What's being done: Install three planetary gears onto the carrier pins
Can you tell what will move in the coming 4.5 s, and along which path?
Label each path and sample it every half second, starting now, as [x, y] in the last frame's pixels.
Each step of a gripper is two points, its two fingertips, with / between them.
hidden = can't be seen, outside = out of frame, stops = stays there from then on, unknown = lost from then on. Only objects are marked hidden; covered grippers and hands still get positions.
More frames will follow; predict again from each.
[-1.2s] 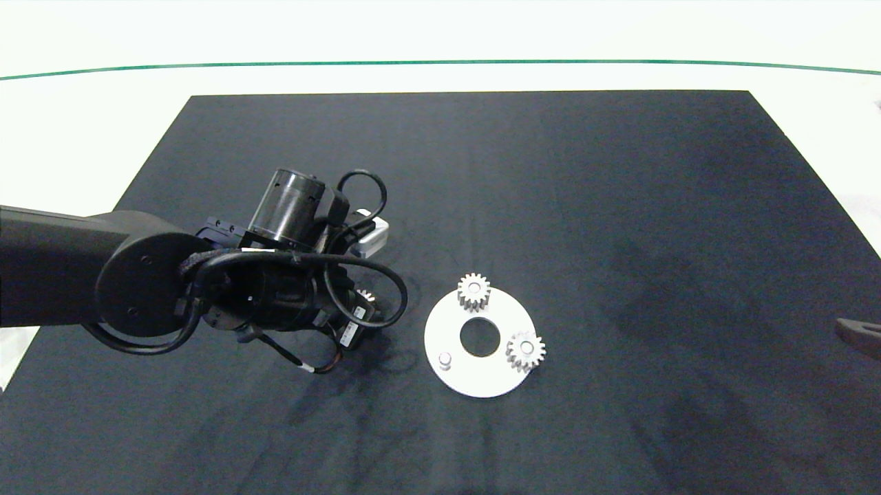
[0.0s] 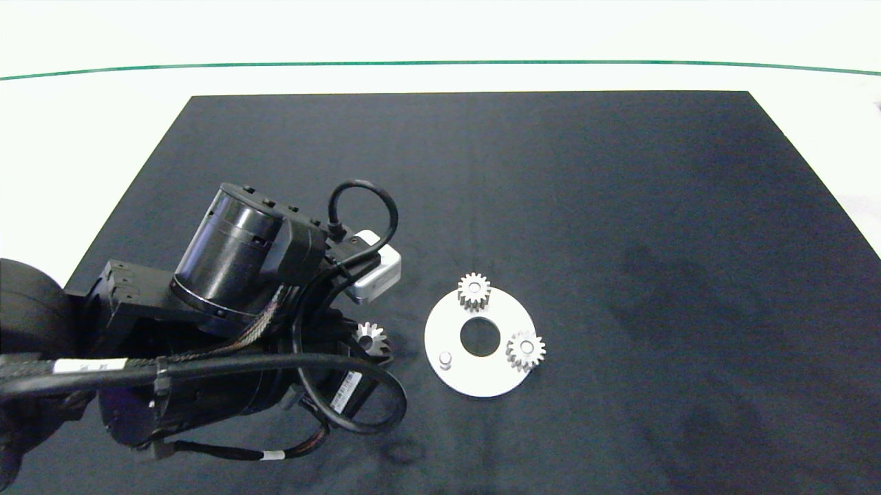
silver planetary gear: [369, 341] [411, 336] [439, 340] [446, 350] [447, 351] [447, 351] [446, 352] stops
robot's left gripper: [369, 342]/[374, 347] [413, 335]/[418, 341] [441, 344]/[446, 350] [450, 352]/[454, 358] [448, 353]/[452, 360] [450, 352]/[454, 359] [448, 352]/[453, 358] [443, 349]/[448, 355] [419, 321]/[473, 391] [358, 266]/[417, 323]

